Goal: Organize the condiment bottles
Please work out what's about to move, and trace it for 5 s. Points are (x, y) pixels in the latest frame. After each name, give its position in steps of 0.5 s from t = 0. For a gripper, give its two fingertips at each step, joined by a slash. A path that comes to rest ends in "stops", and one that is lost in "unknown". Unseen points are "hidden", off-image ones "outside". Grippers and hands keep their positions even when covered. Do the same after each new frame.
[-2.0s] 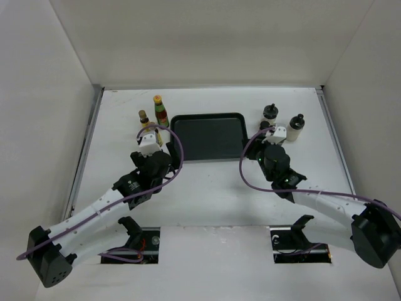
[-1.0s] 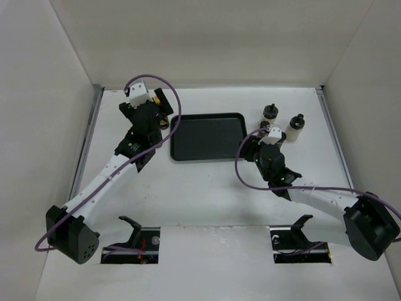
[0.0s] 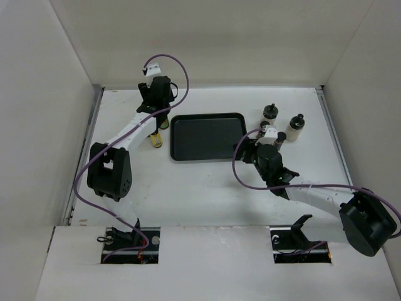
red sauce bottle with yellow cap: (161, 113) (161, 113) hidden (204, 109) (210, 111) (211, 114) stops
robot's left gripper: (151, 97)/(163, 93) (154, 101)/(161, 99) (158, 85)/(166, 83) (198, 87)/(206, 86) (204, 98)/(211, 99) (206, 99)/(213, 100) (196, 101)/(214, 101) (160, 106)/(175, 103) (143, 127)/(156, 123) (149, 127)/(155, 125) (168, 112)/(175, 111)

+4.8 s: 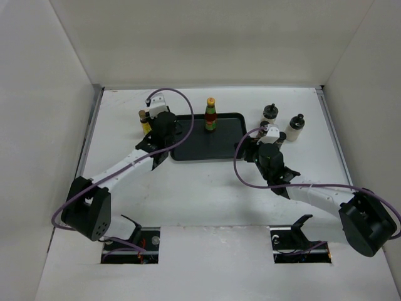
small yellow-label bottle: (146, 124) (146, 124) (146, 124) (146, 124) hidden hidden hidden hidden (167, 113) hidden hidden
robot's left gripper: (159, 119)/(166, 117) (184, 111)/(190, 110) (193, 112)/(199, 112) (188, 109)/(203, 107) (159, 107)/(174, 102) (135, 118)/(147, 112) (139, 112)/(146, 108) (140, 112)/(145, 109) (168, 107)/(174, 105) (175, 111)/(181, 109) (175, 108)/(181, 106)
robot's right gripper: (236, 143)/(253, 144) (236, 143)/(253, 144) (235, 144)/(253, 145) (235, 144)/(253, 145) (236, 144)/(252, 145) (226, 148)/(237, 147) (222, 151)/(235, 148) (221, 150)/(235, 148) stops

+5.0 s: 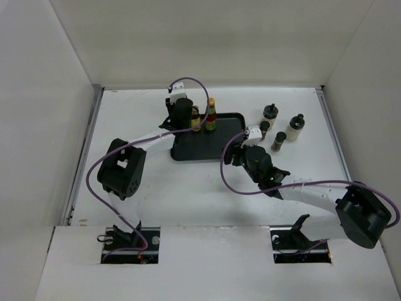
small dark spice jar: (278, 142) (278, 142) (278, 142) (278, 142) (277, 140) (234, 138) hidden hidden (184, 145) stops
small dark spice jar: (263, 130) (263, 130) (263, 130) (263, 130) (263, 130) (263, 130) (263, 130) (263, 130) (263, 130) (263, 130) (239, 132)
robot's left gripper: (175, 108)/(181, 107) (165, 109)/(186, 104) (141, 122)/(163, 111) (141, 161)/(159, 151) (143, 161)/(162, 152) (138, 162)/(156, 152) stops
robot's right gripper: (223, 148)/(237, 146) (223, 148)/(237, 146) (233, 144)/(237, 144) (279, 126)/(300, 134) (274, 136)/(285, 140) (249, 136)/(258, 137) (180, 139)/(189, 136) (178, 146)/(191, 142) (217, 120)/(237, 119) (256, 126)/(273, 129) (259, 123)/(268, 125)

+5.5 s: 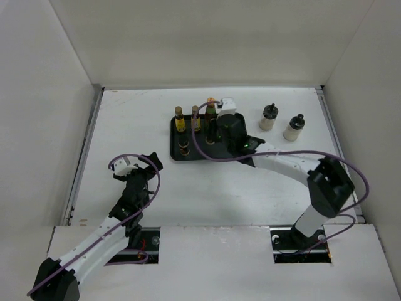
small dark spice jar: (211, 134) (203, 143) (200, 148) stops
white shaker with black cap: (268, 117) (268, 117) (268, 117) (267, 117) (267, 117) (259, 117) (246, 119) (233, 120) stops
white shaker with black cap: (294, 128) (294, 128) (294, 128) (294, 128) (294, 128) (294, 128) (294, 128) (294, 128) (294, 128) (292, 127) (262, 128)
robot's right gripper: (208, 127)/(217, 126) (193, 142)/(205, 139) (208, 127)/(227, 125) (259, 113)/(278, 118) (262, 113)/(276, 116) (244, 108)/(258, 109) (227, 118)/(241, 118) (233, 107)/(254, 108) (283, 116)/(303, 123) (289, 119)/(305, 126) (277, 121)/(291, 126)

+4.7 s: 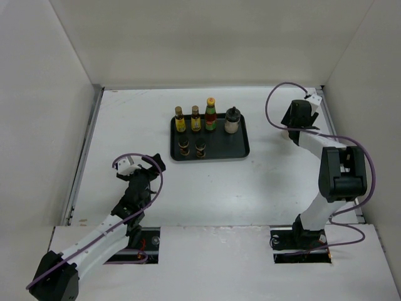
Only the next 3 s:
white shaker with black cap: (291, 127) (241, 130) (227, 143) stops
robot's right gripper: (290, 119)/(303, 125) (240, 124)/(255, 125) (221, 137)/(235, 136) (221, 125)/(243, 124) (276, 138)/(293, 149) (273, 138)/(290, 149) (272, 139)/(289, 149)

